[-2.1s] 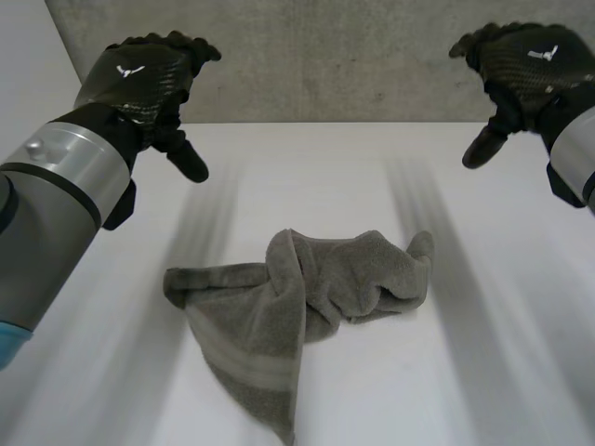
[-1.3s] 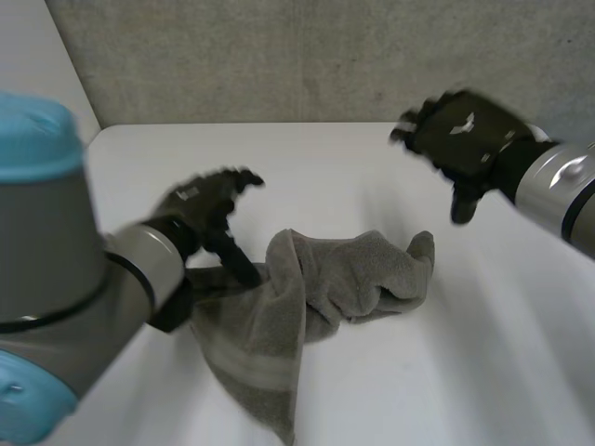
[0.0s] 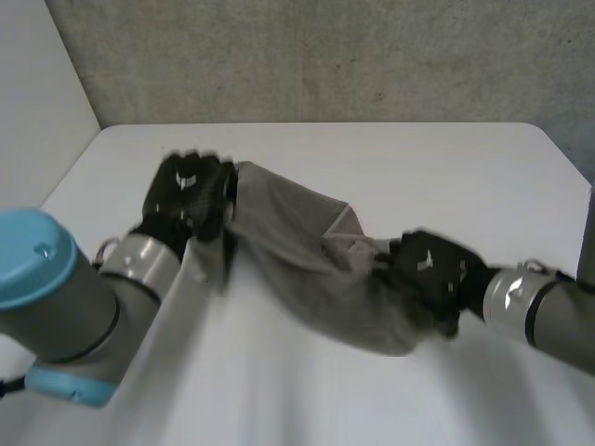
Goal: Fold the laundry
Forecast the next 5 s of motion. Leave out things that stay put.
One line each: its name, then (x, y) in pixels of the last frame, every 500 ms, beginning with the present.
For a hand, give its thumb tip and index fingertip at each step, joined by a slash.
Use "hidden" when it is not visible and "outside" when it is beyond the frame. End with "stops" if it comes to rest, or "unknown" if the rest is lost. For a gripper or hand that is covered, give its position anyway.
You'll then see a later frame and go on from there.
gray towel: (314, 262) (327, 265) (312, 267) (278, 217) (230, 120) (277, 231) (273, 245) (272, 248) (272, 242) (268, 250) (268, 251)
left robot hand: (222, 227)/(232, 200) (199, 222)/(213, 199) (191, 217)/(203, 195) (182, 151)/(191, 130) (174, 90)/(185, 66) (192, 286)/(209, 258) (190, 347)/(229, 265) (187, 362)/(226, 271) (164, 313)/(174, 231) (135, 298)/(151, 222) (147, 324)/(171, 254)
right robot hand: (390, 282)/(376, 266) (411, 259)/(375, 171) (371, 261)/(344, 223) (366, 169)/(348, 148) (406, 127)/(385, 101) (410, 293)/(388, 273) (429, 293)/(415, 275) (431, 292)/(422, 274) (430, 291)/(424, 273) (438, 289)/(427, 272) (443, 287)/(431, 270)

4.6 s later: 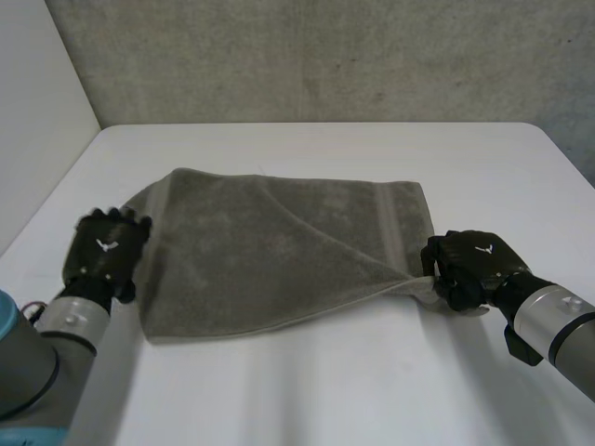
gray towel: (268, 252) (268, 250) (270, 249) (271, 248) (287, 239) (313, 225) (303, 149) (300, 192) (296, 236) (297, 245) (302, 256)
left robot hand: (129, 297)/(149, 223) (151, 331)/(177, 261) (161, 340)/(186, 281) (164, 333)/(184, 288) (156, 287)/(173, 254) (142, 216)/(156, 193) (150, 110)/(160, 91) (149, 200)/(164, 178) (149, 291)/(168, 264) (137, 310)/(156, 282) (117, 309)/(137, 281)
right robot hand: (440, 289)/(428, 271) (444, 287)/(432, 270) (446, 286)/(434, 269) (446, 286)/(435, 269) (462, 249)/(449, 233) (489, 186)/(473, 173) (469, 66)/(455, 46) (471, 176)/(455, 155) (474, 286)/(456, 264) (491, 305)/(476, 282) (510, 313)/(489, 289)

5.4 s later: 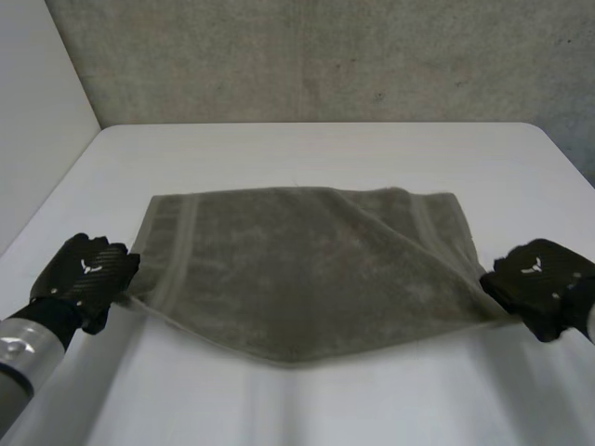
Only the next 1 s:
gray towel: (307, 268) (336, 271) (335, 230)
left robot hand: (109, 309)/(129, 282) (112, 273)/(130, 246) (148, 203)/(158, 179)
right robot hand: (524, 321)/(497, 297) (548, 273)/(517, 256) (482, 183)/(470, 164)

